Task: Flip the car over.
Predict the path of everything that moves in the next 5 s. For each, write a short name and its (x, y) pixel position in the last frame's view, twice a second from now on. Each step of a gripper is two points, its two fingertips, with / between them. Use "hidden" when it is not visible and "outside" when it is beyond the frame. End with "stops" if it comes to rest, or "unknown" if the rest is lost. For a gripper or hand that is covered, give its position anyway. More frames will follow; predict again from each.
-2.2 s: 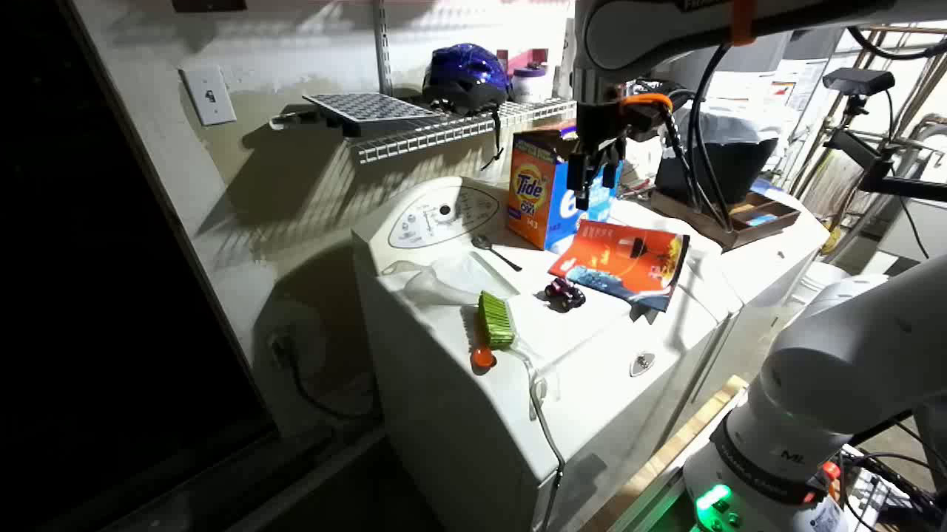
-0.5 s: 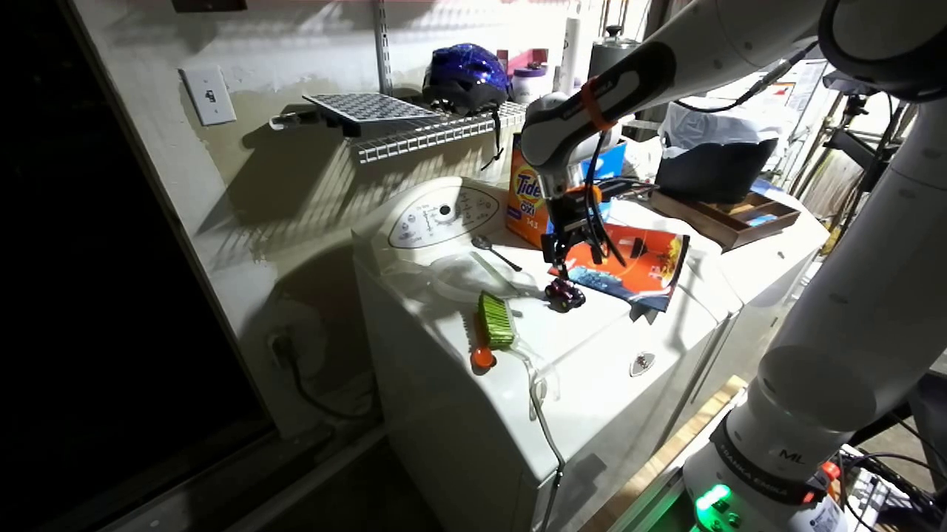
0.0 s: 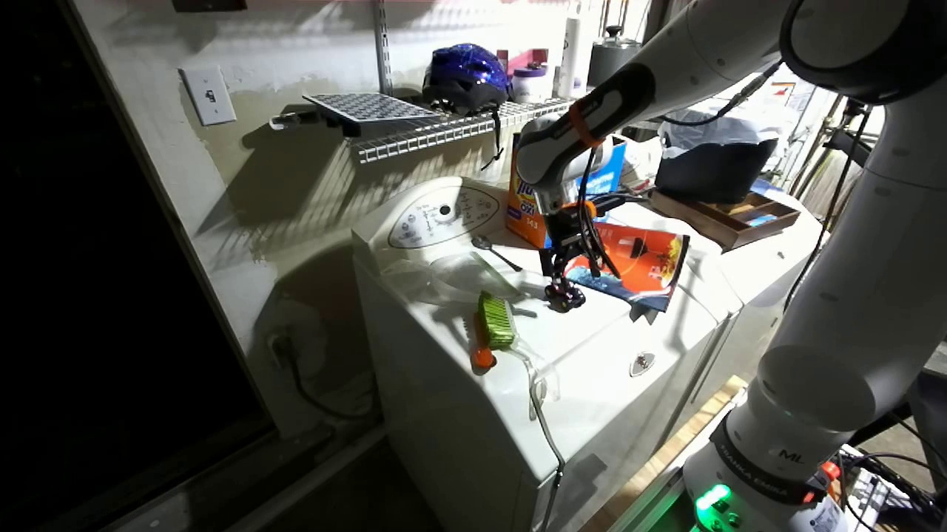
purple toy car: (564, 294) (564, 294) (564, 294) (564, 294) (563, 285) (559, 274) (560, 280) (566, 293) (568, 297) (568, 297) (564, 288)
gripper: (597, 276)/(567, 291) (588, 276)/(560, 290) (580, 278)/(554, 292) (574, 286)/(556, 296) (572, 282)/(558, 290) (570, 270)/(557, 278) (566, 272)/(553, 281) (576, 291)/(564, 301) stops

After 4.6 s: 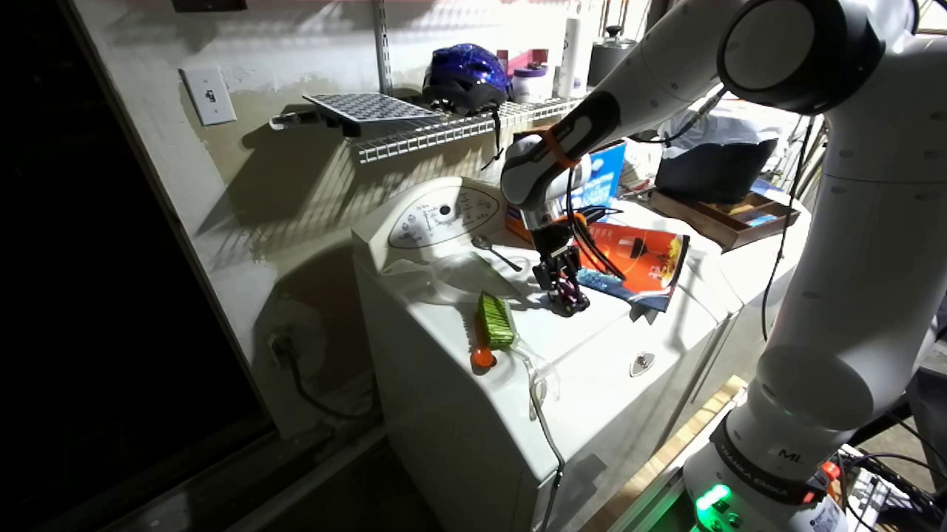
purple toy car: (568, 297) (564, 287) (563, 286) (562, 293) (562, 297) (562, 297) (562, 297) (562, 297) (561, 295) (558, 289) (554, 284)
gripper: (577, 291)/(562, 302) (573, 282)/(560, 291) (571, 276)/(560, 285) (571, 289)/(560, 299) (572, 286)/(555, 301) (571, 285)/(553, 300) (569, 287)/(554, 299) (568, 282)/(550, 298) (565, 287)/(552, 297) (563, 277)/(550, 288) (562, 266)/(550, 276)

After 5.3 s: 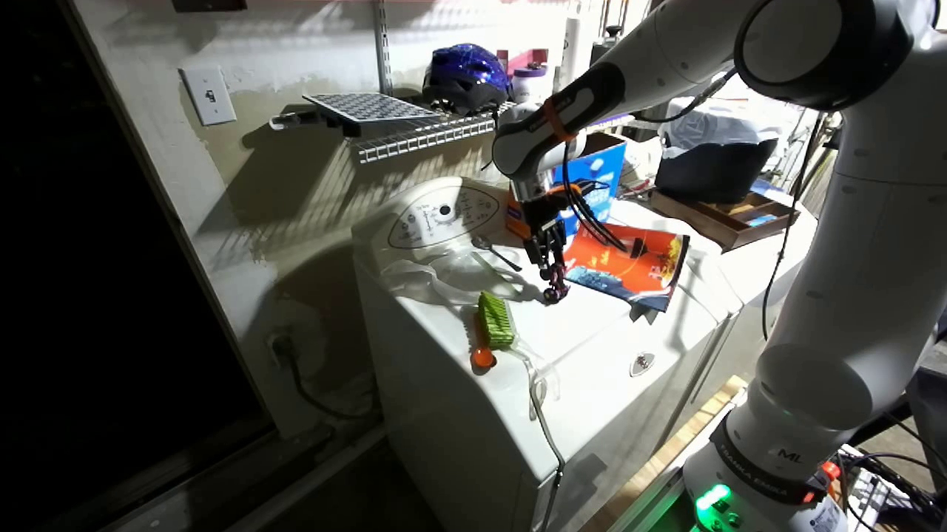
purple toy car: (553, 284) (553, 291) (542, 276) (543, 283) (540, 276) (531, 264) (536, 275) (539, 279) (542, 283) (545, 287) (550, 293)
gripper: (562, 267)/(550, 277) (560, 275)/(549, 286) (552, 261)/(541, 272) (548, 270)/(537, 282) (548, 265)/(537, 277) (545, 258)/(533, 271) (546, 260)/(534, 273) (548, 262)/(536, 274) (552, 266)/(541, 278) (563, 284)/(552, 298) (571, 285)/(556, 304)

